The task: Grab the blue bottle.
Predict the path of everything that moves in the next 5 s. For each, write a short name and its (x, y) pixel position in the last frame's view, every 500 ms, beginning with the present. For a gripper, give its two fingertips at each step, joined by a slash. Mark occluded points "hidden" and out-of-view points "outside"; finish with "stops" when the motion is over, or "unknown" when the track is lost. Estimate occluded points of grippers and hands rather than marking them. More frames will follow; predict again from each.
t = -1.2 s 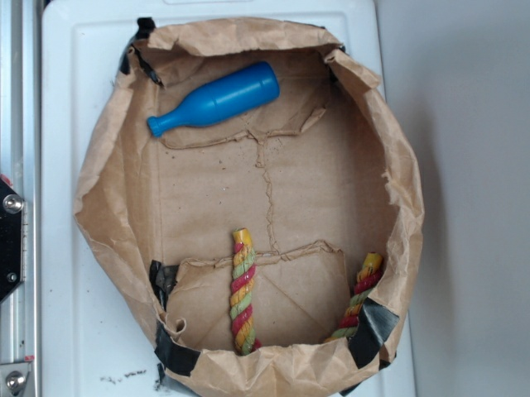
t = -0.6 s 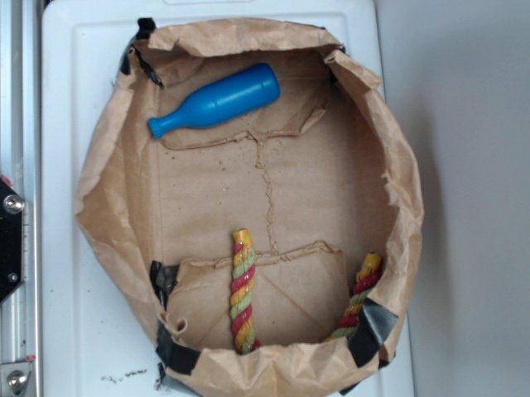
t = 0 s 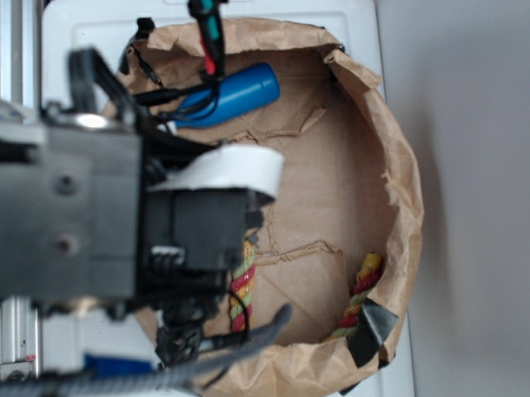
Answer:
blue plastic bottle: (218, 98) (218, 98) (218, 98) (218, 98) (218, 98) (218, 99) (221, 103) (224, 107) (226, 119) (218, 132) (210, 146)
black robot gripper: (176, 308)/(170, 136) (164, 276)/(159, 120) (156, 273)/(151, 122) (204, 251)/(199, 105) (227, 217)/(220, 81) (233, 186)/(224, 61) (229, 167)/(219, 55) (235, 155)/(225, 71) (231, 150)/(220, 94) (224, 169)/(212, 105) (217, 187)/(204, 116)

